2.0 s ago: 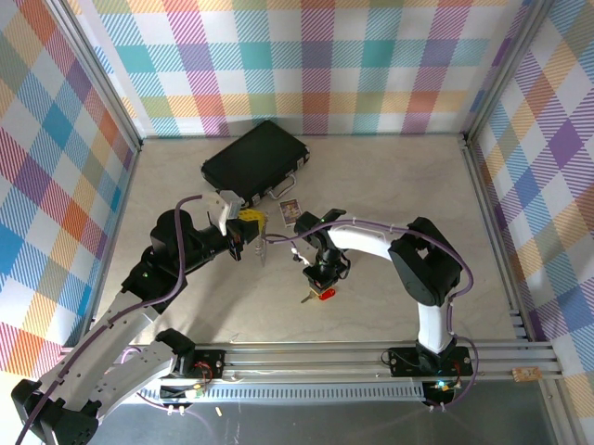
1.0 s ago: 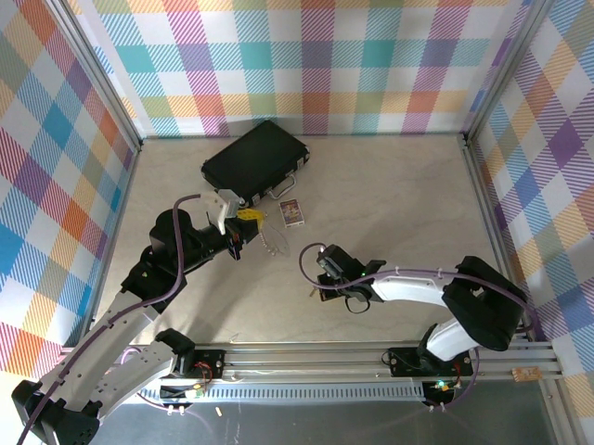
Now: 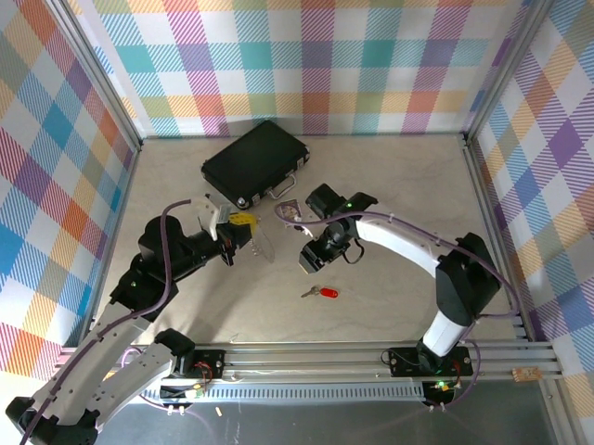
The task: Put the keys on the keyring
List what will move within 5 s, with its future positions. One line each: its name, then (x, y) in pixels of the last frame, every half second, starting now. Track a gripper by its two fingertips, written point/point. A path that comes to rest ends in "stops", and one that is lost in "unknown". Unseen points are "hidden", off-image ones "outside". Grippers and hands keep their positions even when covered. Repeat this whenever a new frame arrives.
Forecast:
key with red tag: (320, 292) (320, 292) (320, 292) (320, 292) (320, 292) (320, 290) (320, 286) (319, 282) stops
large metal keyring with small rings: (263, 242) (234, 260) (236, 262) (237, 264) (237, 263) (239, 263) (241, 263) (244, 263) (245, 263) (245, 265) (241, 268)
robot's left gripper: (254, 218)/(255, 219) (240, 235)/(240, 235) (236, 242)/(237, 243) (236, 243)/(236, 243) (235, 243)/(236, 243) (234, 242)/(235, 243) (234, 242)/(234, 242) (235, 240)/(236, 240) (235, 238)/(236, 239) (232, 241)/(233, 241) (232, 245)/(232, 245)
robot's right gripper: (307, 269)/(320, 259) (306, 295)/(314, 283) (314, 296)/(319, 287) (317, 294)/(320, 288) (318, 293)/(320, 288) (320, 288)/(320, 288) (321, 278)/(321, 278) (319, 273)/(319, 273) (317, 269)/(328, 264) (310, 268)/(321, 261) (311, 285)/(319, 277)

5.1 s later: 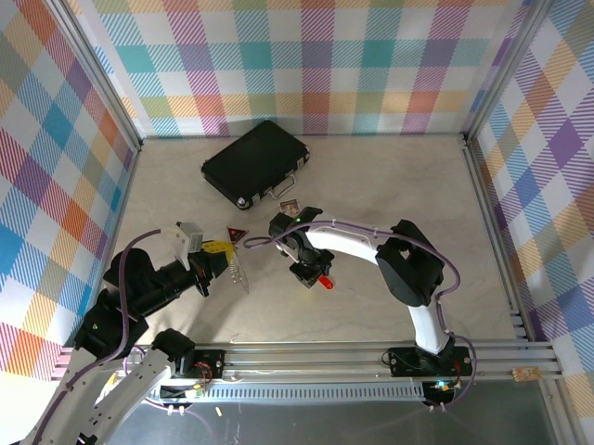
robot's right gripper: (312, 283)/(319, 275) (314, 281)/(319, 275) (315, 278)/(317, 276) (318, 274)/(319, 274) (320, 270)/(321, 270) (320, 272)/(321, 271) (324, 268)/(326, 267) (319, 271)/(327, 265) (317, 272)/(325, 266) (321, 268)/(325, 265) (322, 267)/(324, 265)

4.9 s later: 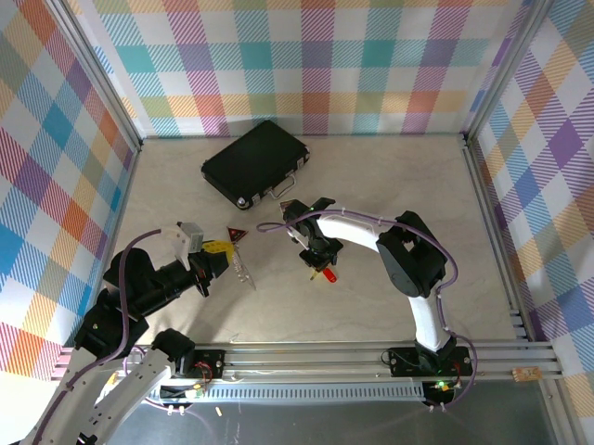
key with red tag: (325, 274) (325, 274) (309, 258) (298, 252) (298, 241) (296, 236) (293, 235) stops
large metal keyring with small rings: (243, 268) (245, 266) (254, 258) (270, 256) (277, 255) (281, 251) (285, 252) (285, 253) (285, 254) (283, 253) (281, 251)
robot's left gripper: (233, 245)/(233, 245) (233, 245)/(233, 245) (239, 237)/(240, 237) (261, 230)/(261, 230) (272, 227)/(272, 228) (274, 226)/(274, 227) (278, 224)/(278, 225) stops
robot's right gripper: (322, 267)/(324, 265) (322, 266)/(323, 266) (310, 251)/(310, 250) (297, 242)/(297, 242) (299, 234)/(299, 233) (298, 228)/(298, 228) (294, 228)/(294, 228) stops

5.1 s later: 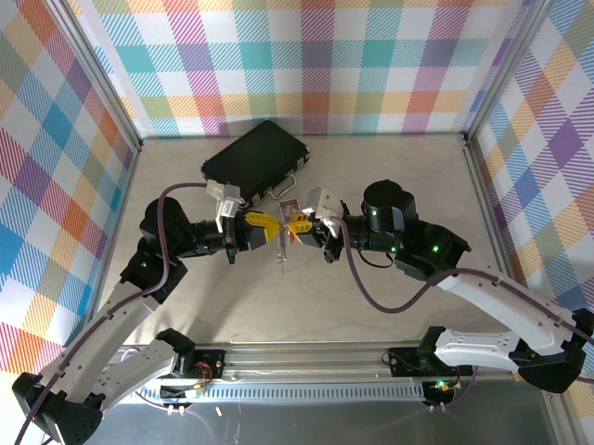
key with red tag: (290, 234) (290, 233) (289, 233) (289, 235) (289, 237) (287, 240) (288, 245) (283, 248) (284, 240) (283, 243) (283, 246)
robot's right gripper: (290, 227)/(290, 226) (289, 226)/(289, 226) (288, 226)/(288, 225) (287, 226)/(287, 226) (288, 231)/(288, 230) (285, 234)/(285, 234) (288, 240)/(288, 240) (285, 249)/(286, 241) (303, 246)/(306, 236) (292, 236)/(294, 226) (284, 239)/(285, 230)

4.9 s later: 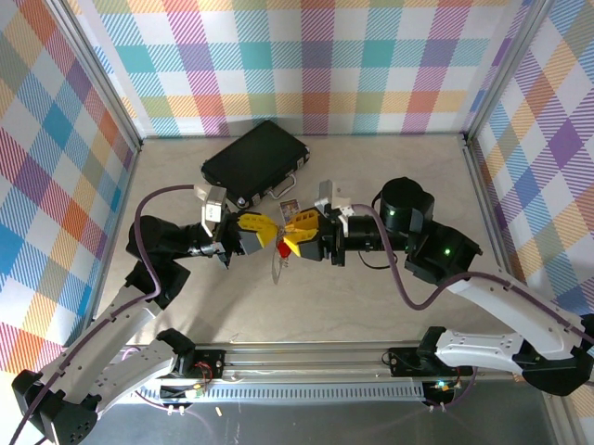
key with red tag: (283, 247) (284, 246) (283, 252) (281, 256) stops
large metal keyring with small rings: (278, 256) (279, 261) (277, 264) (276, 268) stops
robot's left gripper: (277, 228)/(277, 228) (277, 231)/(276, 231) (276, 233)/(275, 234) (275, 238)/(275, 239) (274, 241)/(274, 242) (275, 242)/(274, 243) (275, 242)/(275, 243) (276, 242)/(276, 243) (278, 244)/(278, 245) (278, 243)/(278, 244) (275, 240)/(275, 241)
robot's right gripper: (285, 239)/(287, 229) (281, 238)/(281, 230) (289, 243)/(290, 231) (283, 239)/(285, 230) (283, 244)/(283, 235) (282, 247)/(283, 239) (280, 246)/(280, 242) stops

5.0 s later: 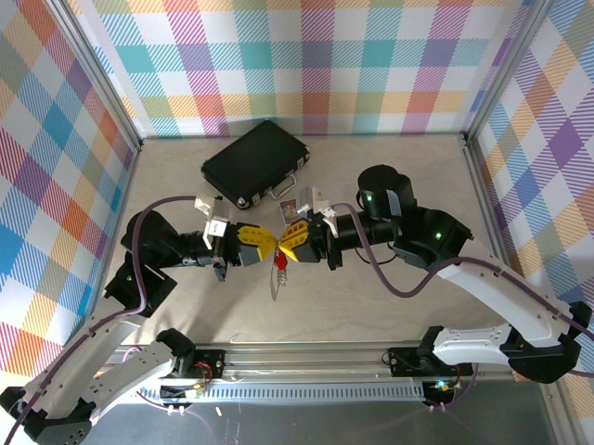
robot's left gripper: (275, 240)/(275, 241) (274, 236)/(274, 237) (274, 239)/(274, 240) (274, 236)/(274, 242) (276, 239)/(277, 247) (279, 245)/(279, 253) (280, 251)/(280, 254) (279, 252)/(279, 253) (274, 240)/(274, 241) stops

